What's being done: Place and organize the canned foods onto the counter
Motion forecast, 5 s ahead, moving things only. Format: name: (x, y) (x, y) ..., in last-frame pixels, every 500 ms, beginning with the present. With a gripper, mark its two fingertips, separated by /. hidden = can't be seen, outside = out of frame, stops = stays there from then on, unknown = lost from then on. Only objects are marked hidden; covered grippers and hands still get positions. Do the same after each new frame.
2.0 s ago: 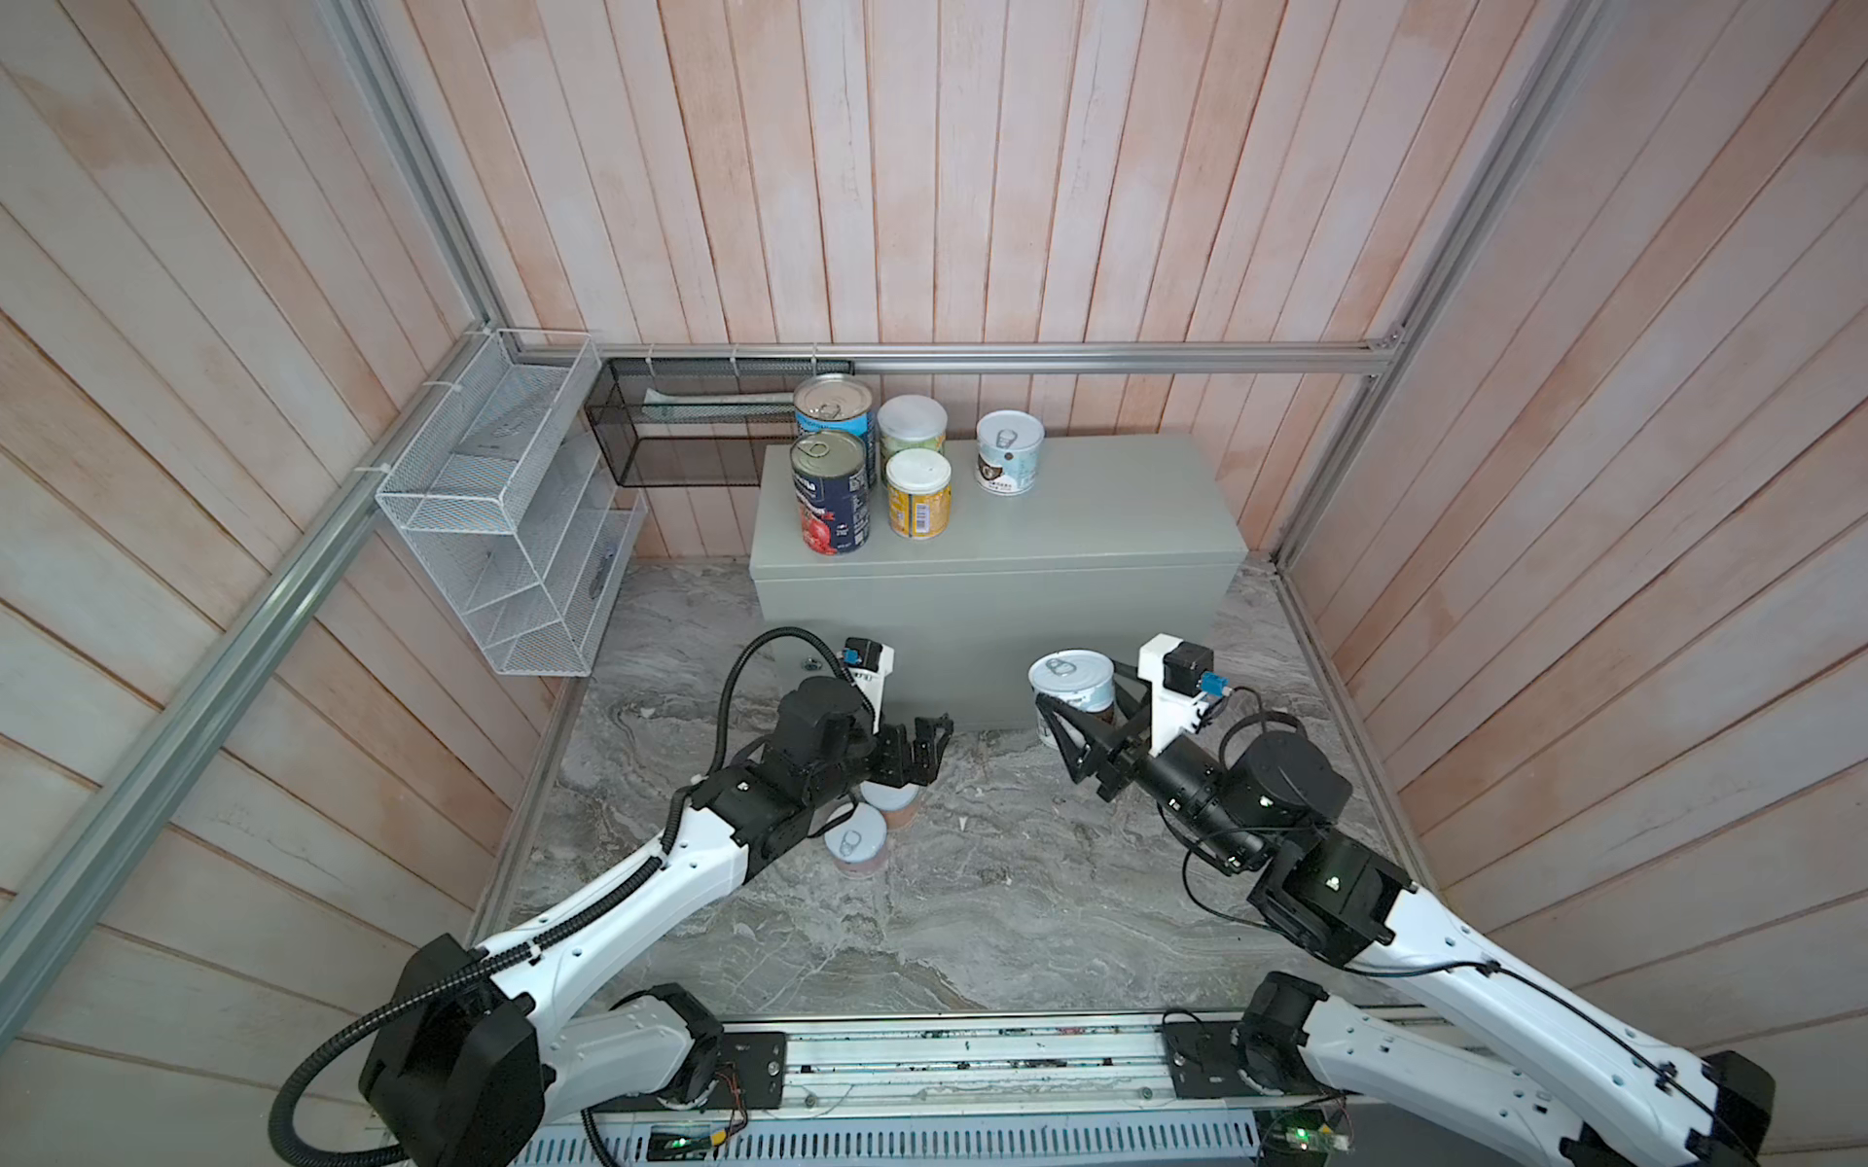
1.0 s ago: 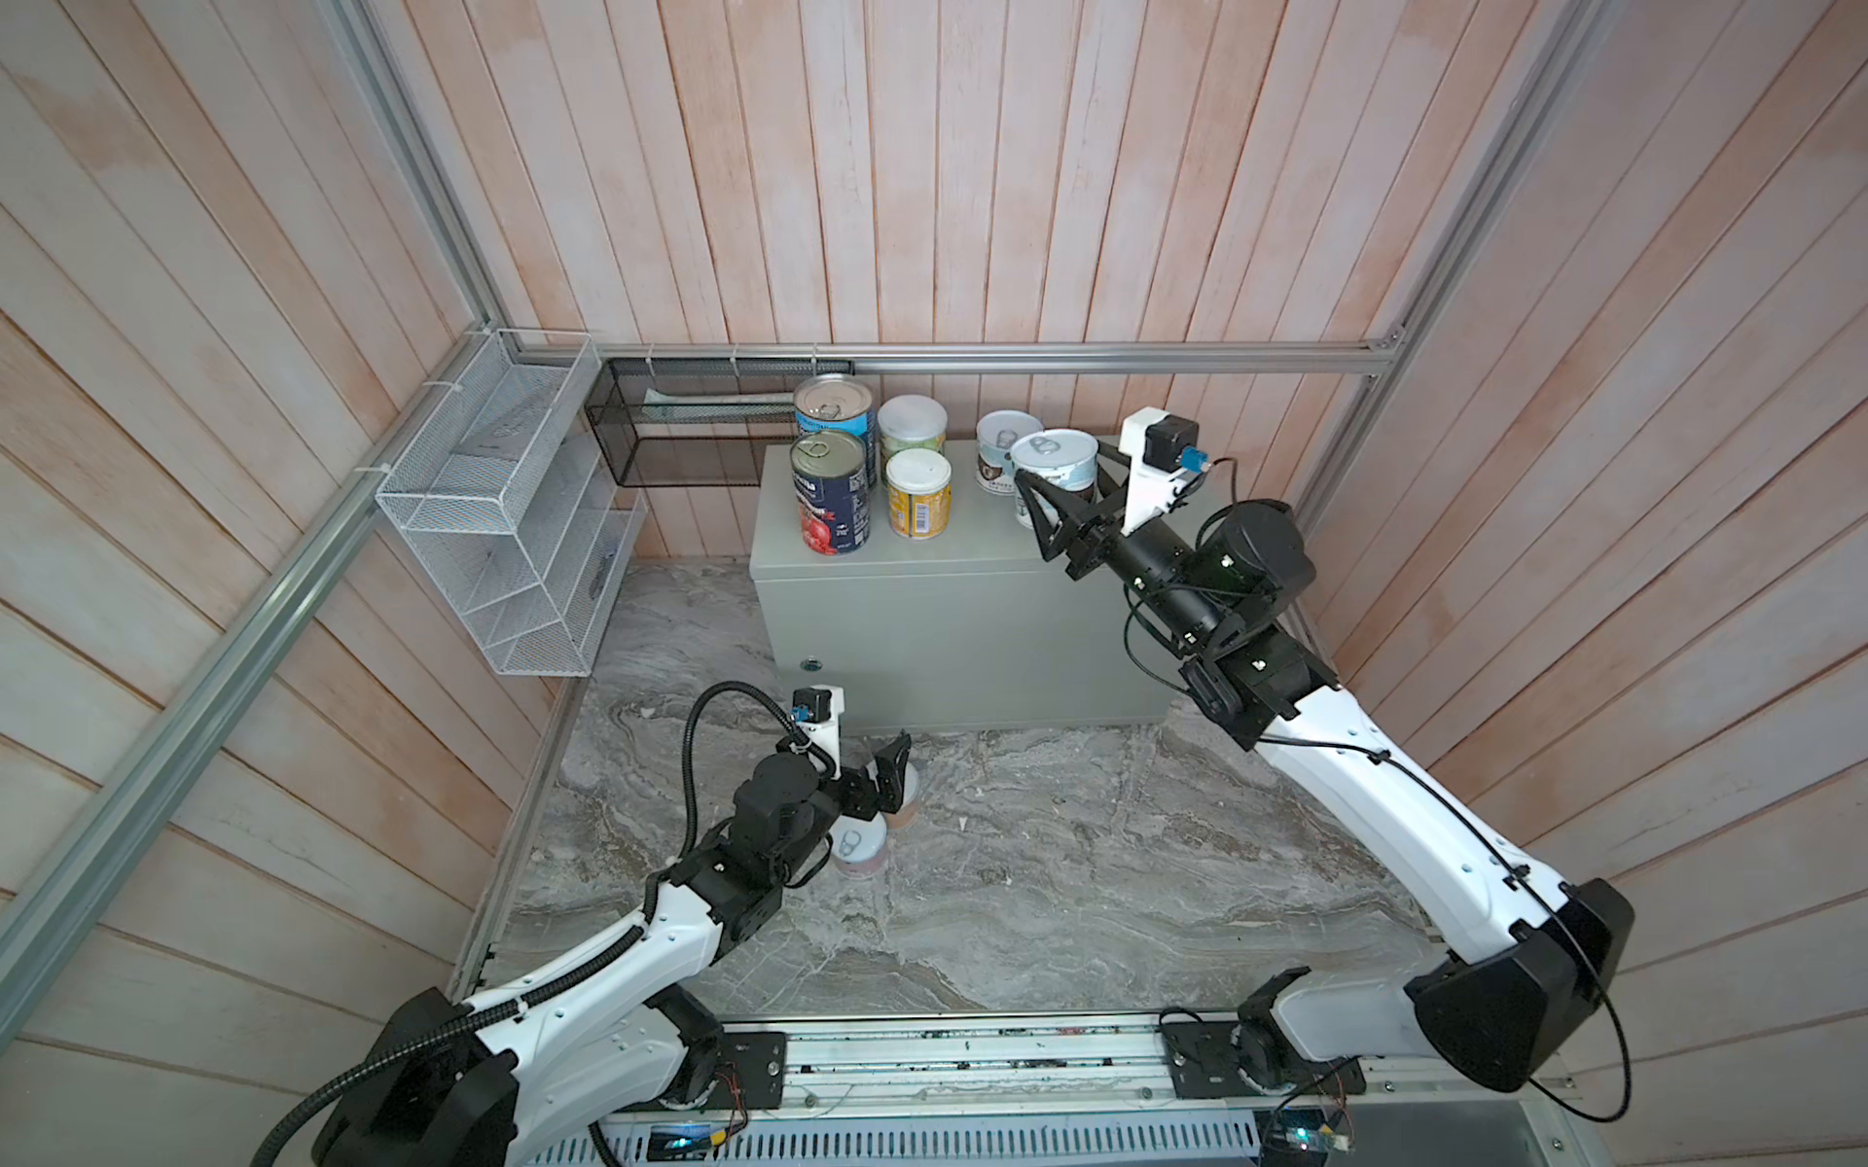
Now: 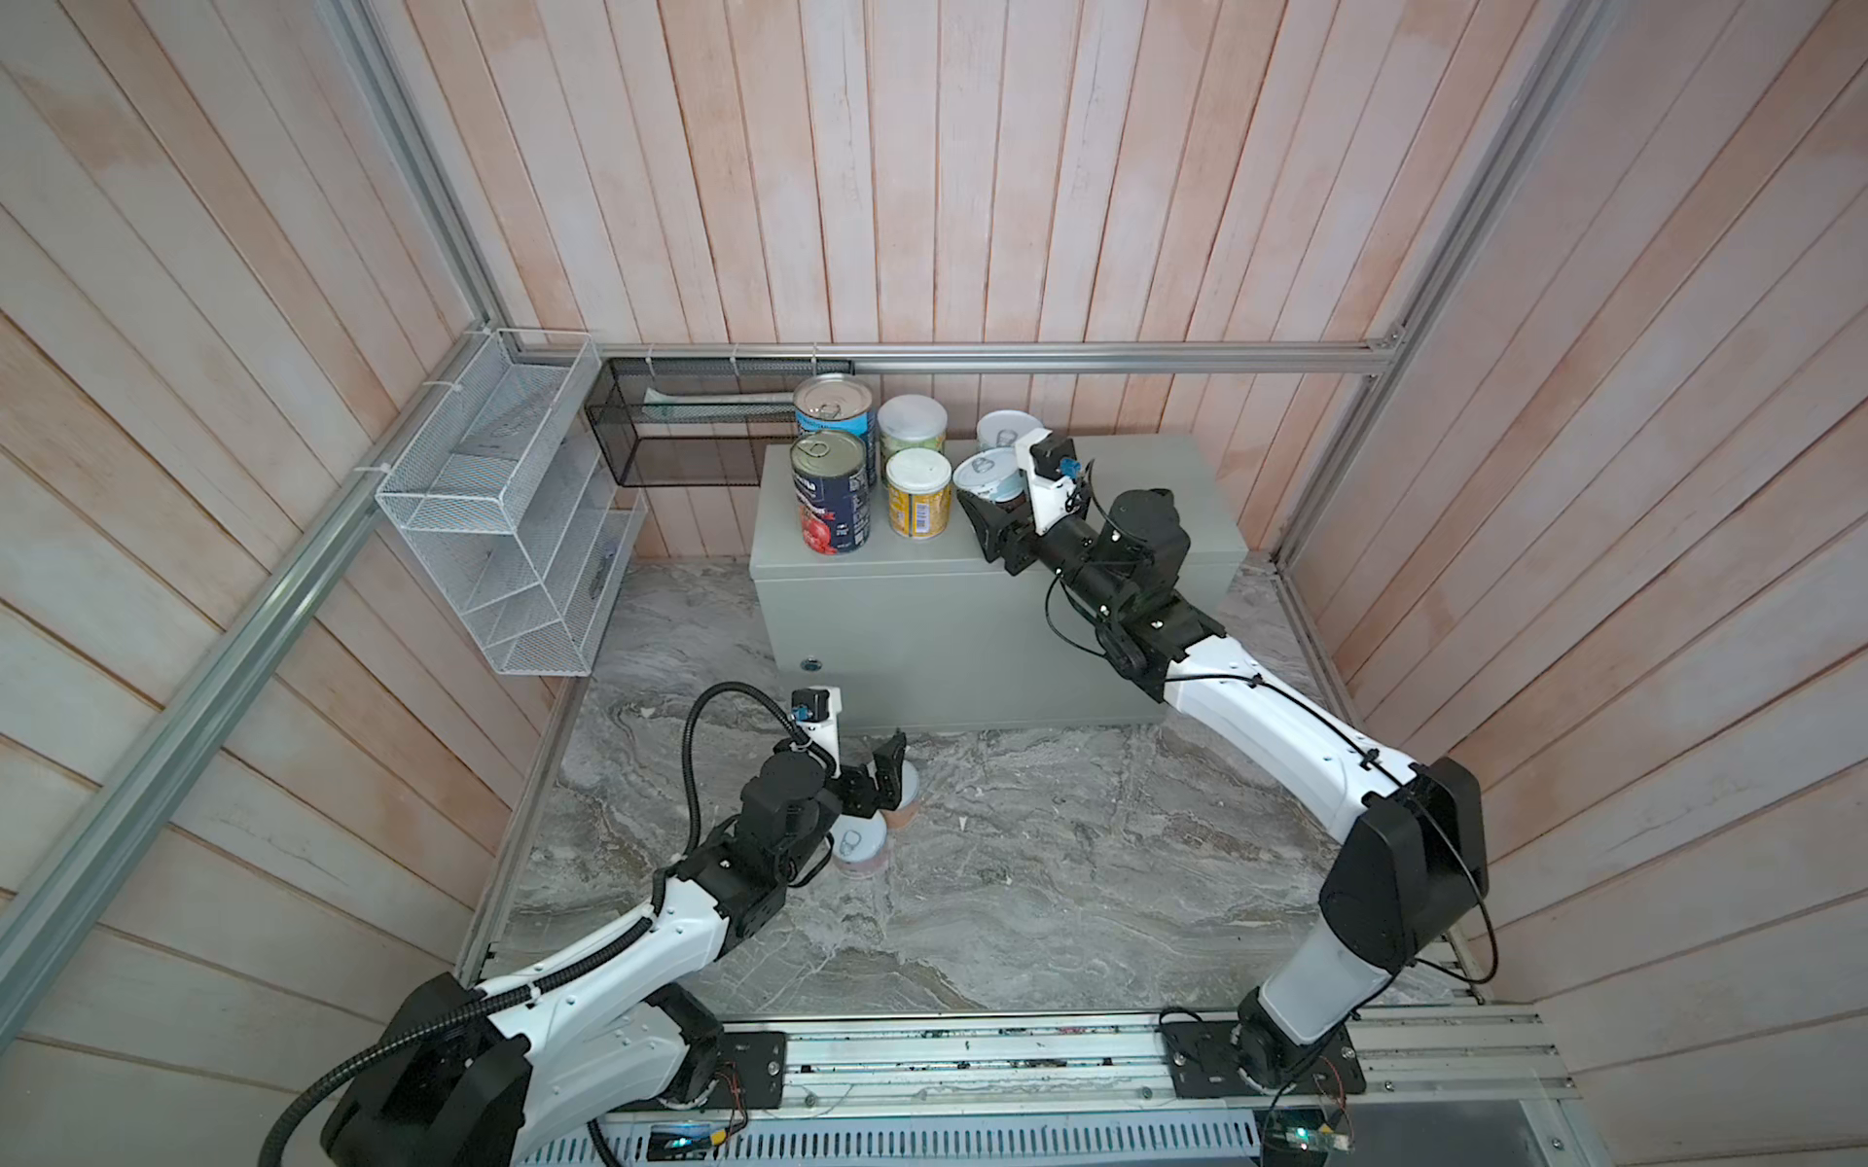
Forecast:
robot's left gripper: (833, 730)/(902, 738) (834, 734)/(903, 742) (834, 738)/(903, 746) (836, 738)/(906, 745) (853, 737)/(921, 749) (862, 737)/(930, 750) (864, 759)/(930, 772) (878, 769)/(936, 787) (897, 774)/(948, 798) (892, 784)/(941, 809) (888, 789)/(936, 812)
robot's right gripper: (959, 492)/(1009, 458) (957, 483)/(1009, 448) (951, 481)/(1019, 440) (983, 474)/(1058, 432) (1065, 619)/(1132, 583) (1074, 733)/(1127, 710) (1064, 750)/(1114, 731) stops

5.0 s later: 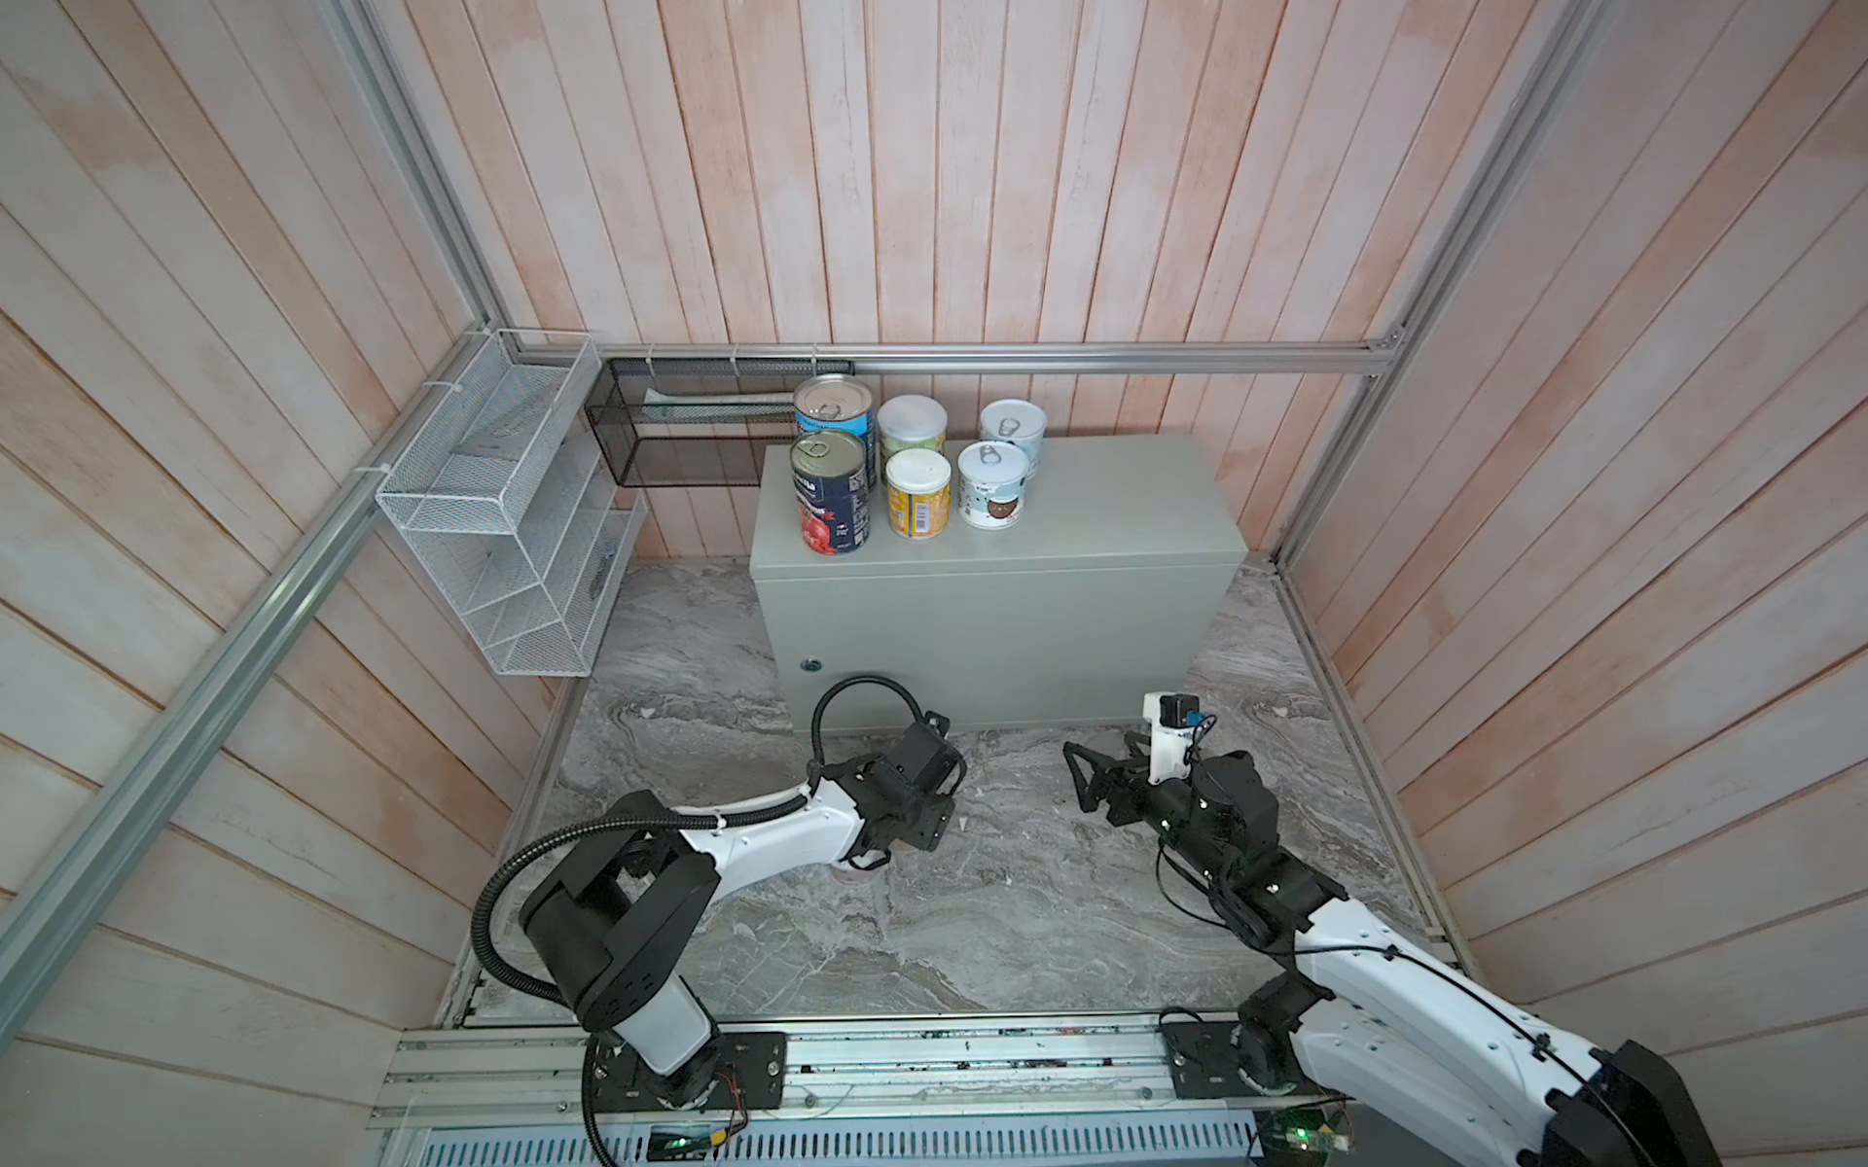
orange can: hidden (911, 820) (937, 791) (959, 777) (991, 763) (1005, 770) (1017, 771) (1037, 773) stops
robot's left gripper: (888, 789)/(936, 812) (896, 785)/(944, 809) (926, 758)/(976, 781) (945, 740)/(995, 761) (974, 725)/(1022, 746) (989, 739)/(1036, 757) (1002, 740)/(1047, 758) (1015, 754)/(1059, 772) (1014, 755)/(1058, 773) (1007, 750)/(1067, 774) (999, 750)/(1060, 771)
robot's right gripper: (1067, 746)/(1126, 737) (1062, 751)/(1119, 738) (1052, 771)/(1105, 743) (1056, 777)/(1109, 745) (1032, 798)/(1081, 757) (1013, 795)/(1061, 750) (999, 790)/(1045, 740) (991, 786)/(1036, 735) (992, 784)/(1025, 744) (997, 776)/(1034, 741) (1003, 773)/(1042, 741)

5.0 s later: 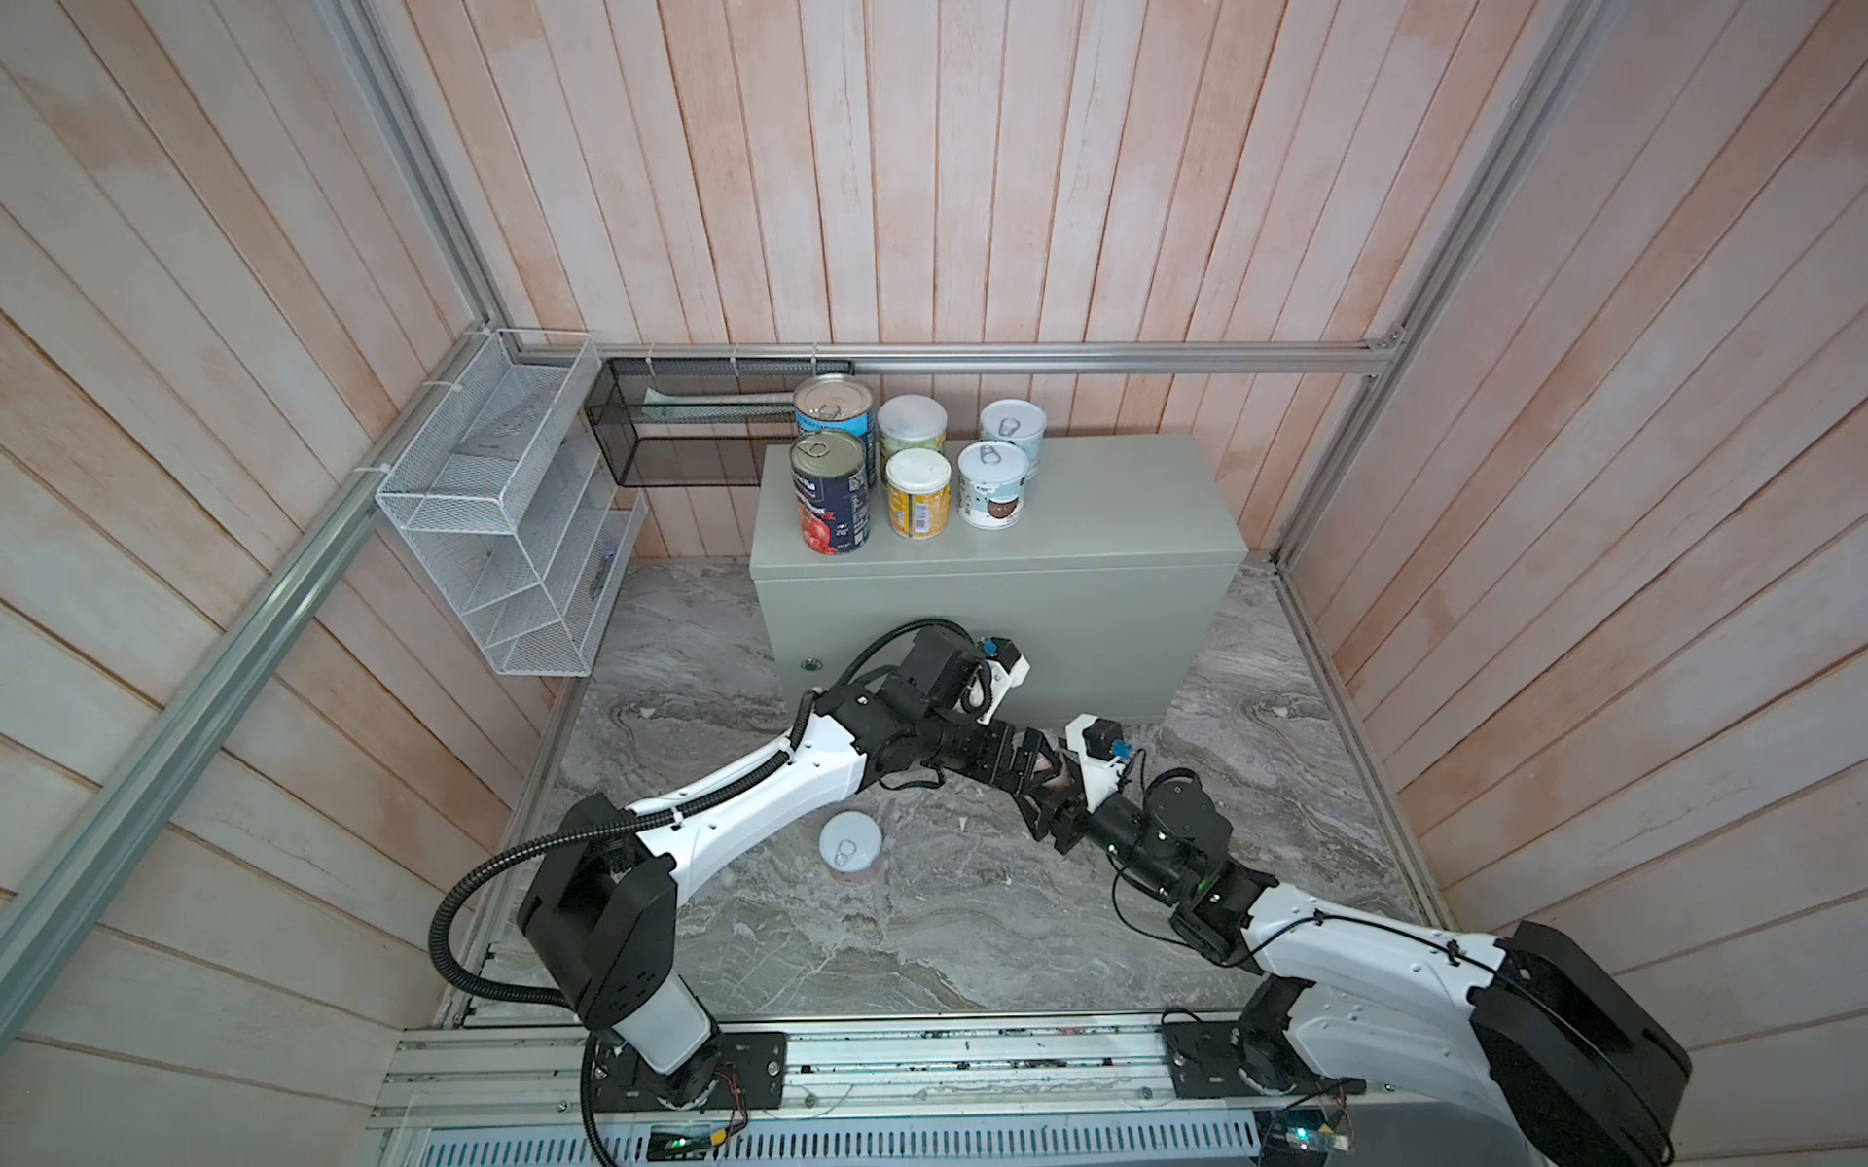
orange can: (1051, 773) (1057, 767) (1058, 744) (1067, 690) (1101, 604) (1132, 518) (1121, 471) (1107, 451) (1089, 446) stops
robot's left gripper: (999, 750)/(1059, 771) (969, 727)/(1033, 751) (898, 744)/(967, 762) (860, 768)/(931, 784) (852, 776)/(923, 790) (849, 773)/(920, 785) (848, 772)/(920, 784) (845, 775)/(917, 786) (832, 776)/(906, 787) (827, 783)/(901, 793) (823, 792)/(897, 802)
robot's right gripper: (1004, 772)/(1044, 741) (1022, 759)/(1066, 735) (1025, 749)/(1068, 725) (1036, 691)/(1078, 666) (1069, 593)/(1115, 574) (1104, 495)/(1156, 479) (1083, 456)/(1136, 441) (1074, 437)/(1122, 424) (1060, 426)/(1105, 414) (1057, 417)/(1115, 400) (1110, 457)/(1180, 439)

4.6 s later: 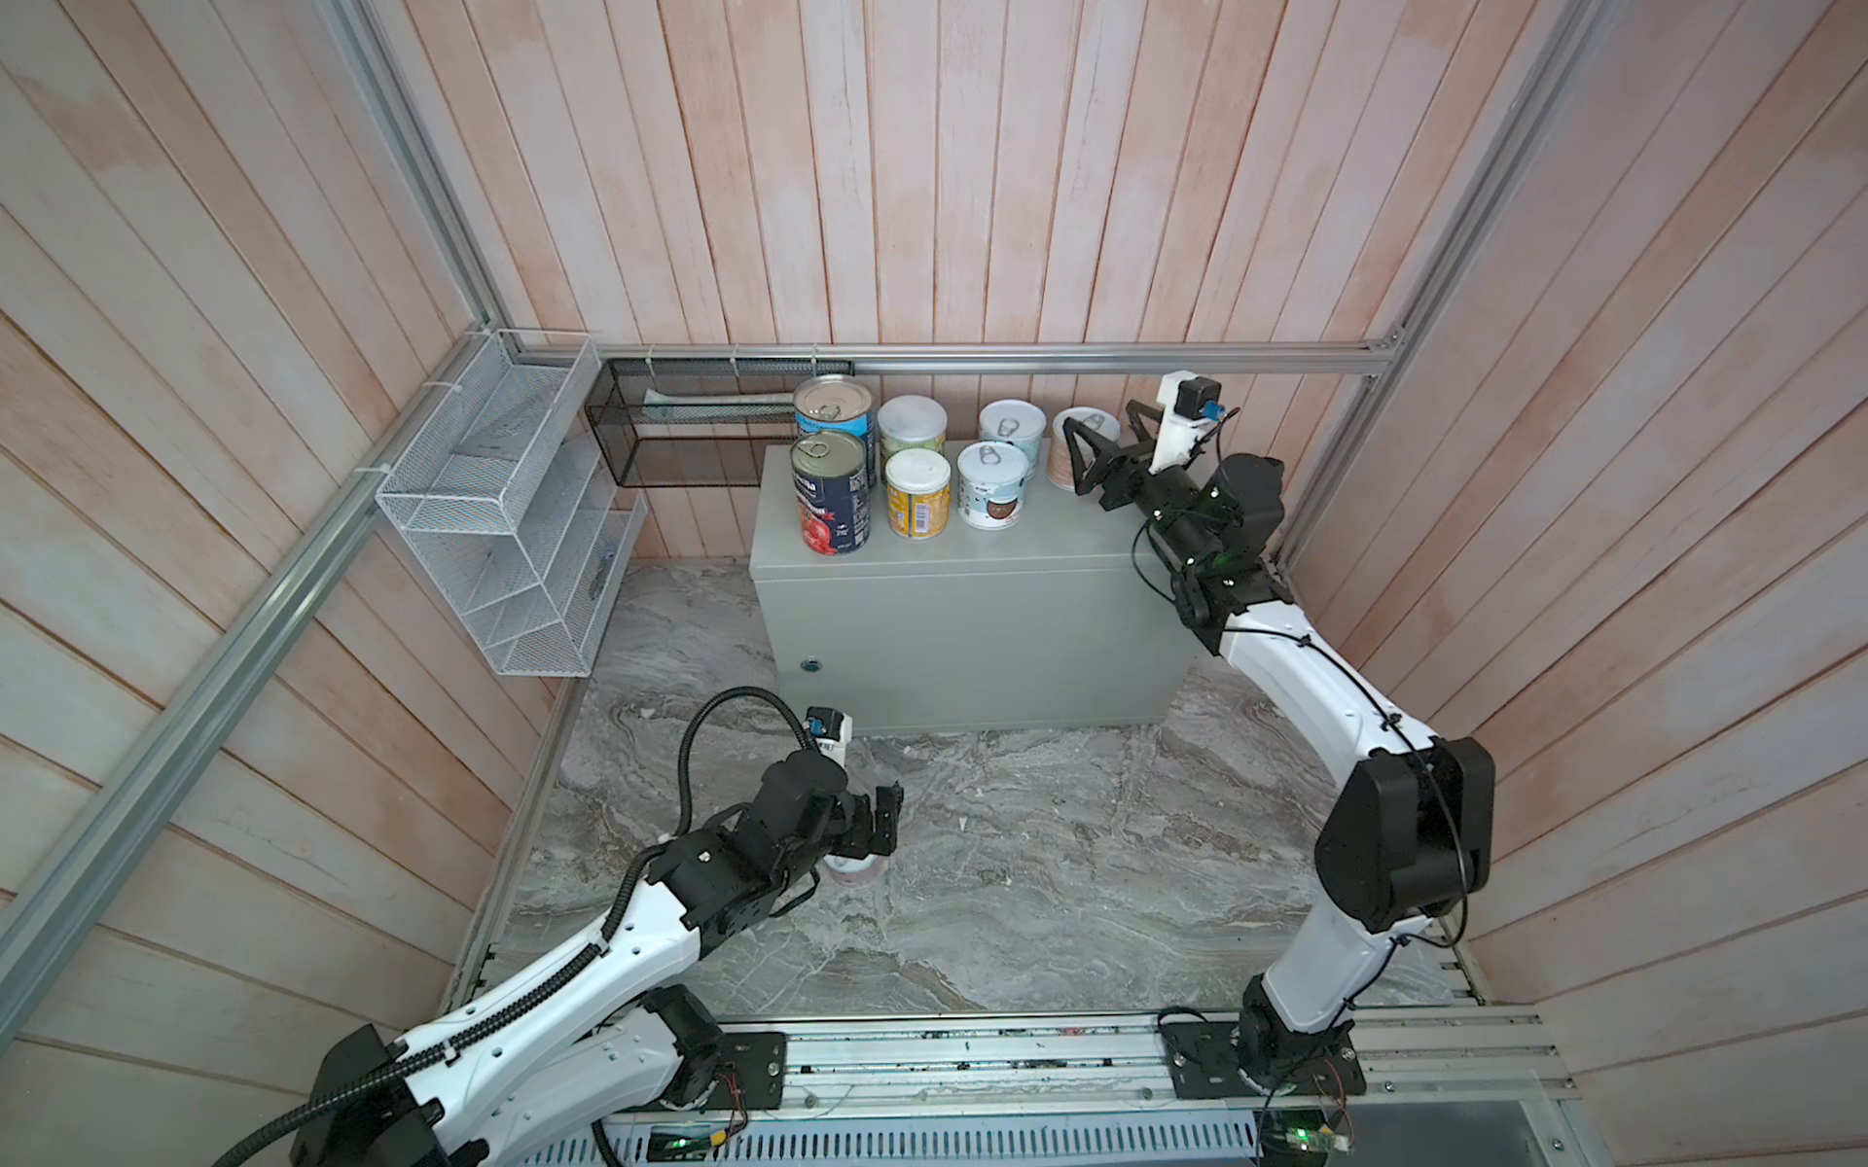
pink can: (852, 843) hidden hidden hidden hidden hidden hidden hidden hidden (971, 763) (984, 769)
robot's left gripper: (826, 784)/(900, 794) (816, 800)/(891, 810) (811, 839)/(886, 849) (820, 841)/(894, 855) (837, 839)/(894, 852) (853, 831)/(909, 847) (862, 831)/(914, 849) (893, 792)/(946, 811) (913, 751)/(965, 768) (942, 734)/(992, 752) (951, 746)/(1000, 765)
robot's right gripper: (1064, 421)/(1125, 405) (1126, 492)/(1195, 477) (1108, 628)/(1167, 611) (1093, 659)/(1151, 643) (1102, 689)/(1160, 673) (1117, 716)/(1176, 704) (1127, 725)/(1187, 718) (1106, 739)/(1162, 725) (1040, 782)/(1091, 744) (1010, 799)/(1054, 743) (988, 799)/(1026, 740)

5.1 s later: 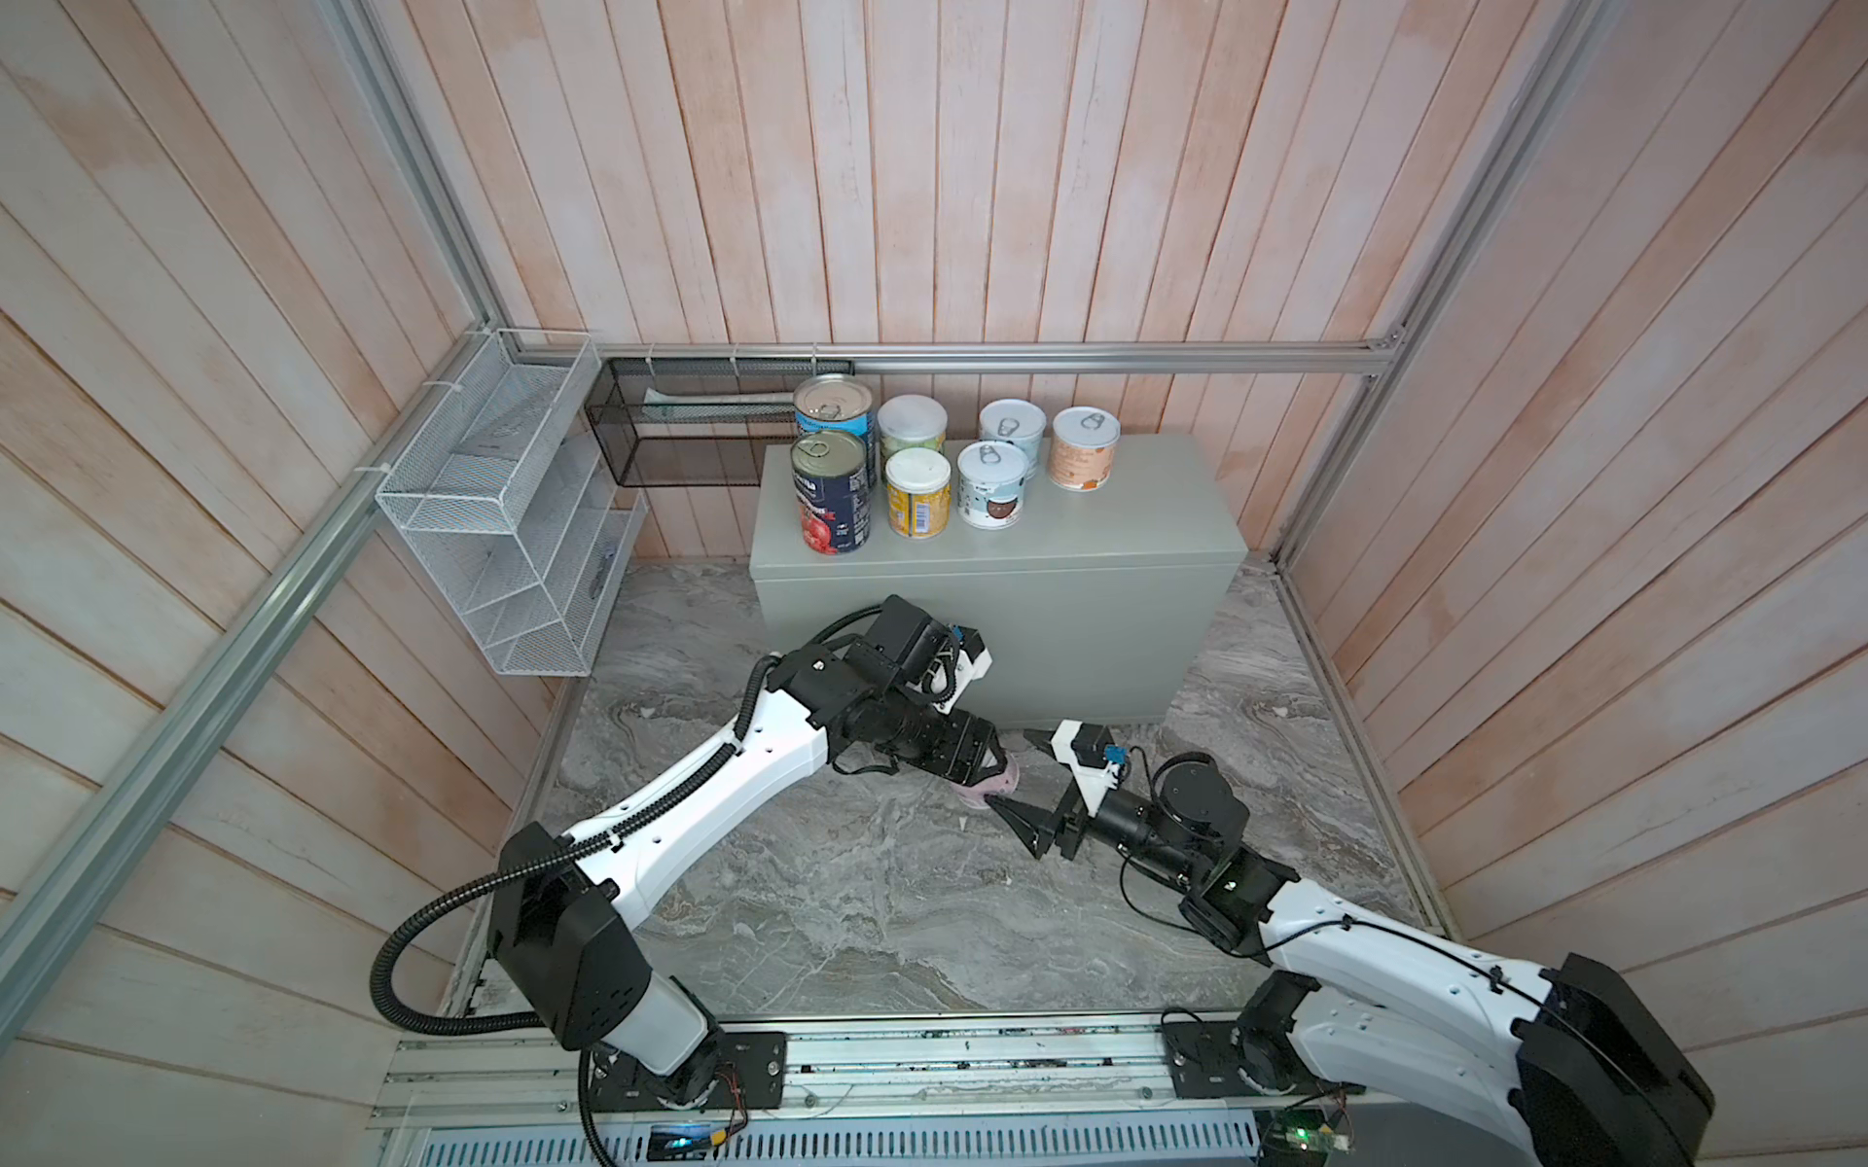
pink can: (986, 770) (994, 774) (997, 775) (995, 771) (996, 762) (1003, 749) (1033, 721) (1072, 627) (1099, 516) (1085, 482) (1080, 486)
robot's left gripper: (953, 749)/(1002, 767) (960, 752)/(1007, 771) (966, 754)/(1012, 773) (958, 757)/(1005, 774) (952, 755)/(1014, 777) (927, 742)/(992, 766) (855, 715)/(929, 735) (830, 759)/(904, 773) stops
robot's right gripper: (987, 796)/(1023, 736) (970, 797)/(1004, 737) (963, 792)/(995, 734) (954, 793)/(980, 742) (958, 776)/(990, 733) (968, 767)/(1005, 729) (1001, 736)/(1043, 697) (1036, 646)/(1088, 607) (1066, 516)/(1124, 484) (1048, 485)/(1100, 459) (1039, 483)/(1103, 453)

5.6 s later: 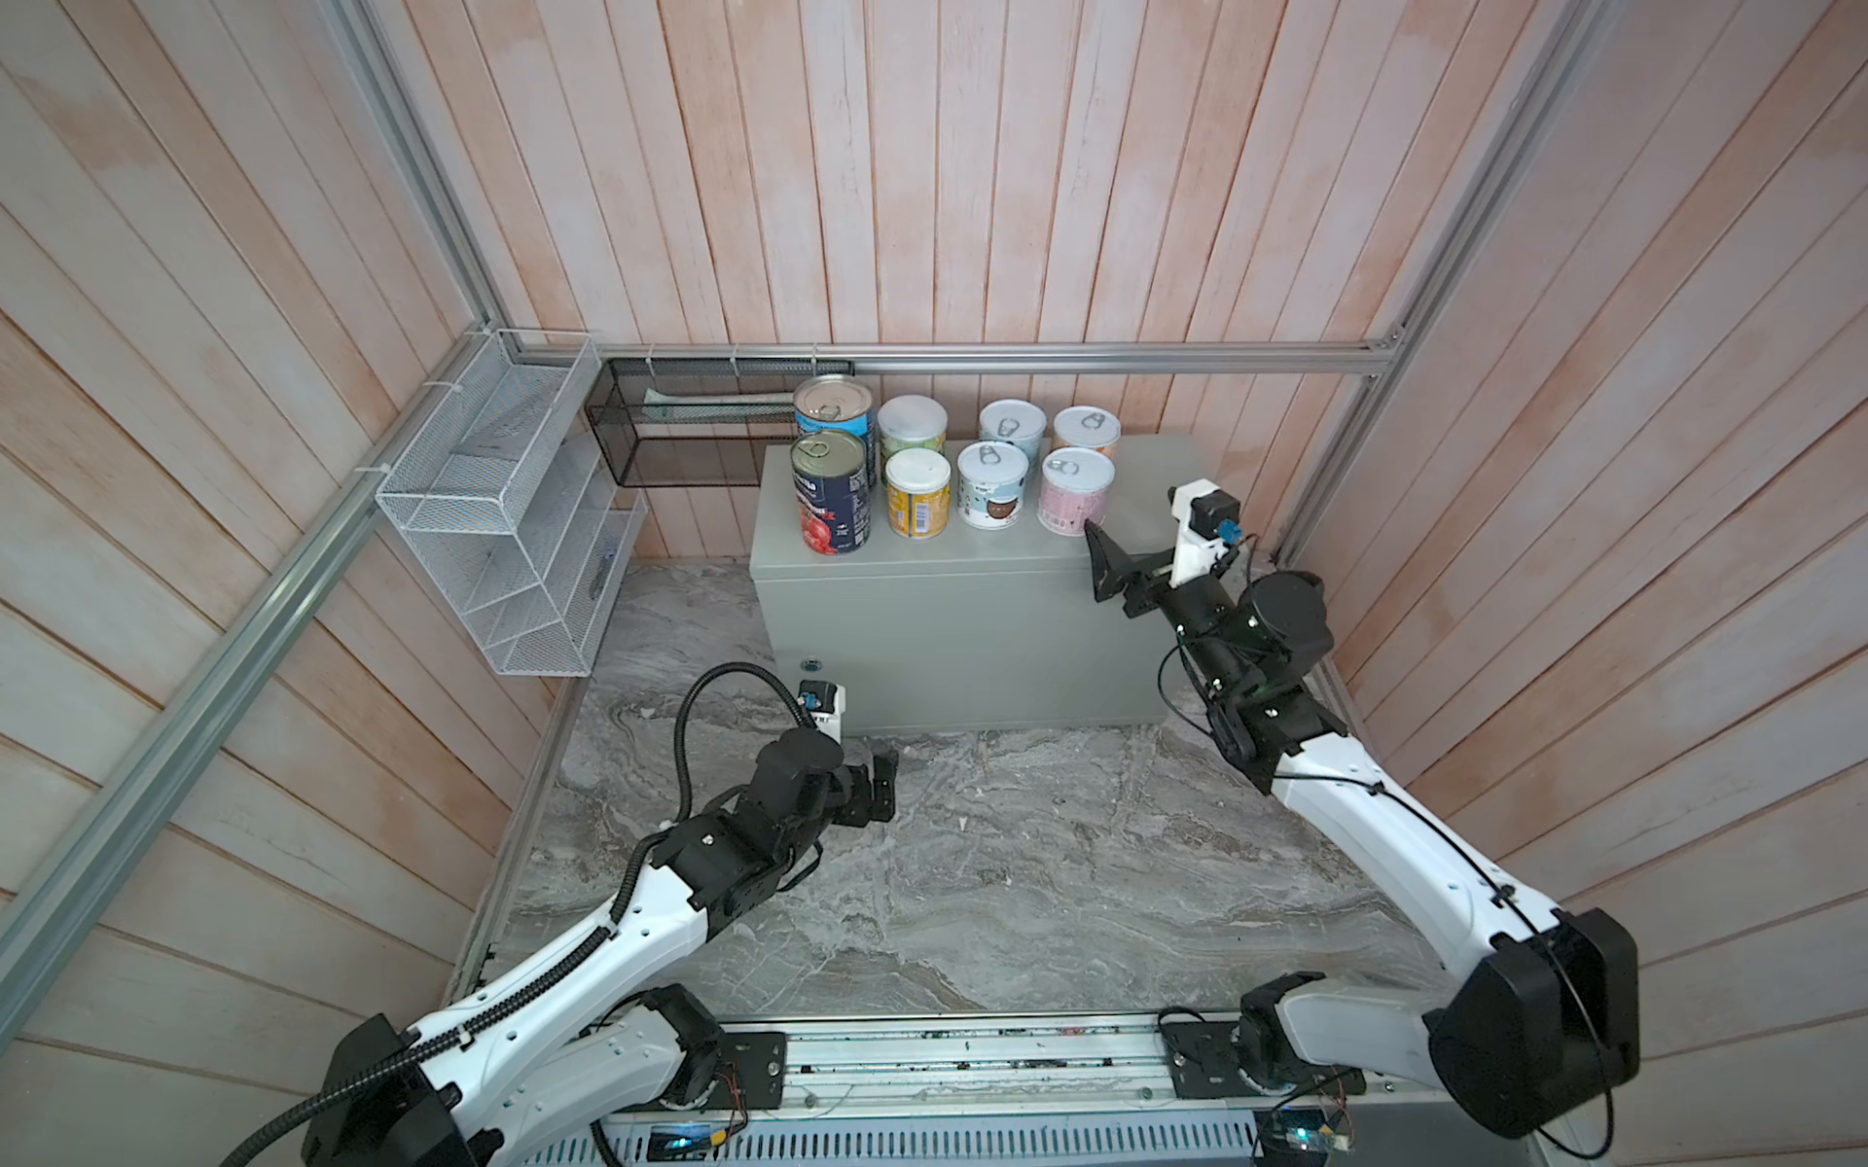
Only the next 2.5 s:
robot's left gripper: (819, 749)/(895, 758) (745, 734)/(821, 723) (693, 709)/(768, 692) (676, 705)/(748, 695) stops
robot's right gripper: (1087, 523)/(1168, 493) (1186, 651)/(1269, 659) (1270, 722)/(1341, 765) (1252, 702)/(1325, 738) (1213, 710)/(1288, 731) (1212, 707)/(1288, 726)

